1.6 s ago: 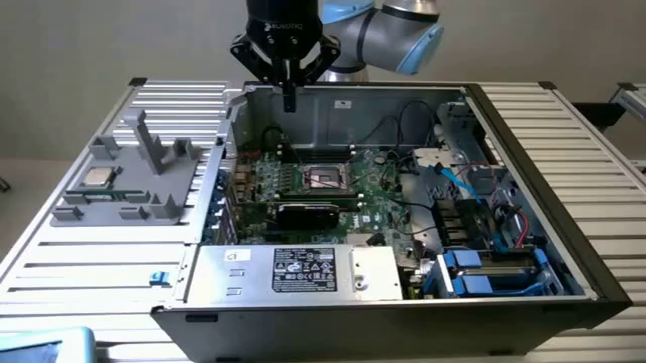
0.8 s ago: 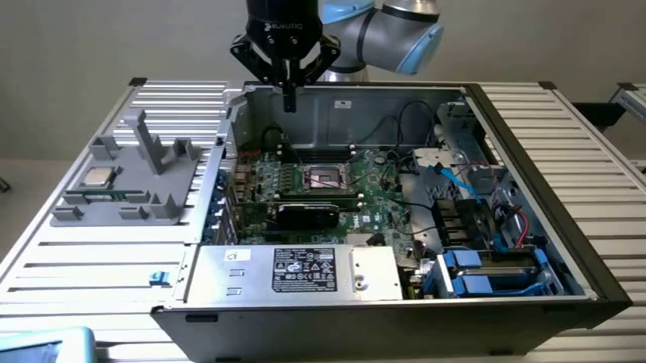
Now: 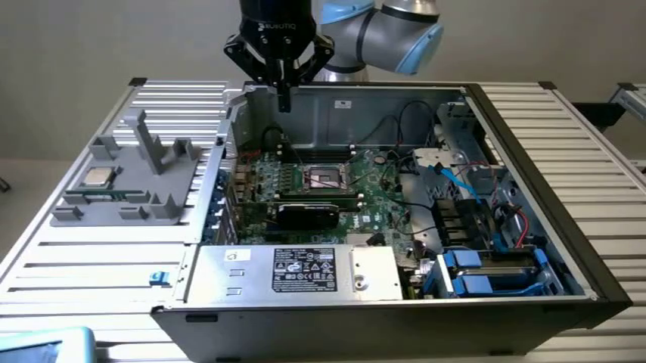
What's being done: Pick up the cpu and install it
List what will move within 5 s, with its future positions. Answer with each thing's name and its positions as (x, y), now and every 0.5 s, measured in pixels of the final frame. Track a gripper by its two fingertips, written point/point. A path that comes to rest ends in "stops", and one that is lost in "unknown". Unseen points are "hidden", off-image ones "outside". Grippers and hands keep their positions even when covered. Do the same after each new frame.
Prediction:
gripper: (288, 108)/(286, 108) (275, 108)/(273, 108) (261, 108)/(259, 108) (249, 108)/(247, 108) (232, 109)/(230, 109) (216, 109)/(214, 109) (200, 110)/(198, 109) (182, 110)/(180, 110) (164, 111)/(162, 111) (147, 112)/(146, 112) (136, 109)/(134, 109)

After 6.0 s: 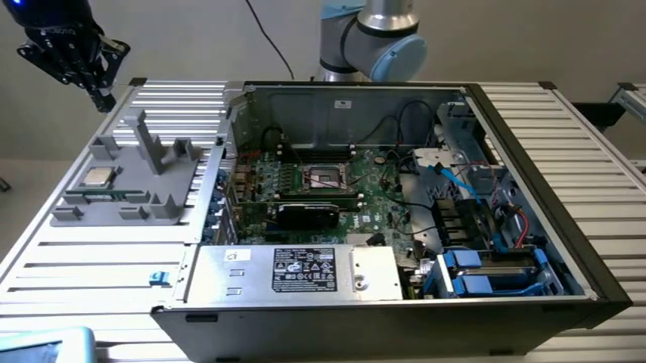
gripper: (110, 108)/(108, 108) (98, 107)/(97, 107) (90, 105)/(88, 105) (83, 103)/(82, 103) (75, 102)/(73, 102) (68, 103)/(66, 103) (66, 104)/(65, 104) (64, 105)/(63, 105) stops

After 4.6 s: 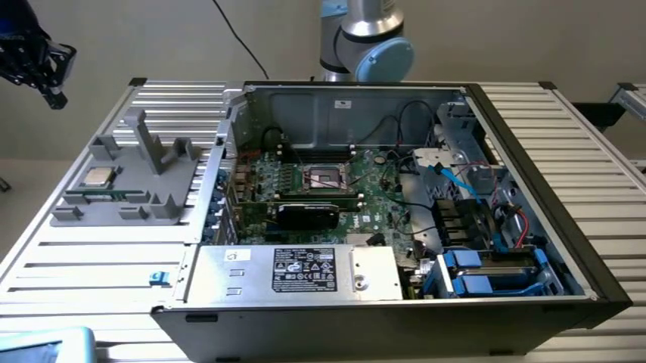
gripper: (61, 105)/(59, 105) (61, 105)/(59, 105) (61, 105)/(59, 105) (61, 105)/(58, 105) (69, 105)/(50, 105) (74, 104)/(44, 104) (77, 107)/(43, 107) (77, 110)/(43, 111) (78, 114)/(43, 114) (79, 119)/(45, 119) (81, 124)/(48, 124)

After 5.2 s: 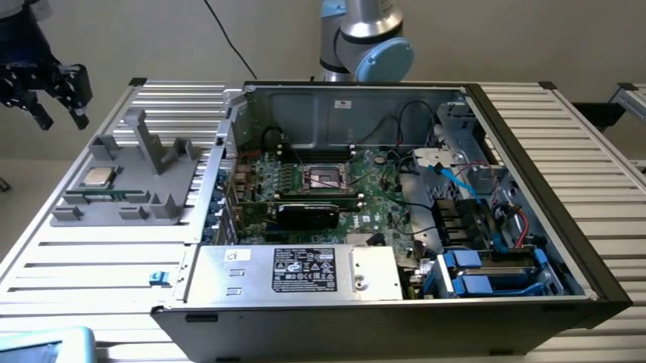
gripper: (82, 125)/(49, 126) (85, 130)/(52, 130) (88, 134)/(55, 134) (90, 138)/(58, 139) (93, 142)/(61, 143) (95, 147)/(64, 147) (97, 151)/(67, 151) (100, 155)/(68, 155) (103, 159)/(69, 159) stops

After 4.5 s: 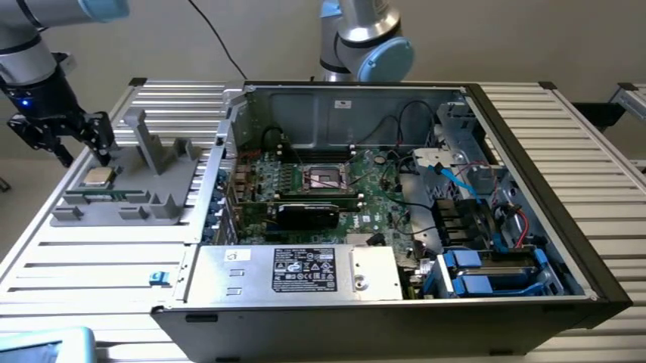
gripper: (105, 163)/(70, 163) (105, 163)/(71, 164) (106, 164)/(71, 165) (107, 166)/(73, 167) (109, 169)/(75, 169) (111, 171)/(77, 171) (111, 171)/(78, 172) stops

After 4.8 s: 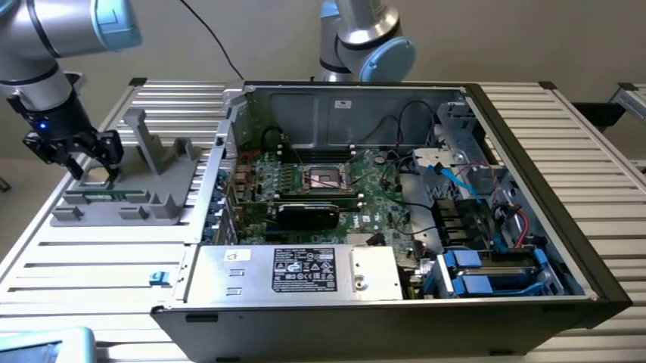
square silver CPU: (98, 176) (98, 176) (97, 176) (97, 176) (94, 171) (90, 163) (86, 155) (81, 147) (77, 139) (75, 128) (73, 116)
gripper: (113, 175)/(80, 176) (114, 176)/(81, 176) (114, 176)/(81, 176) (111, 177)/(85, 177) (109, 175)/(84, 175) (105, 167)/(78, 167) (100, 158)/(73, 158) (96, 148)/(68, 148) (92, 138)/(63, 138) (89, 128)/(59, 127) (87, 117)/(57, 116)

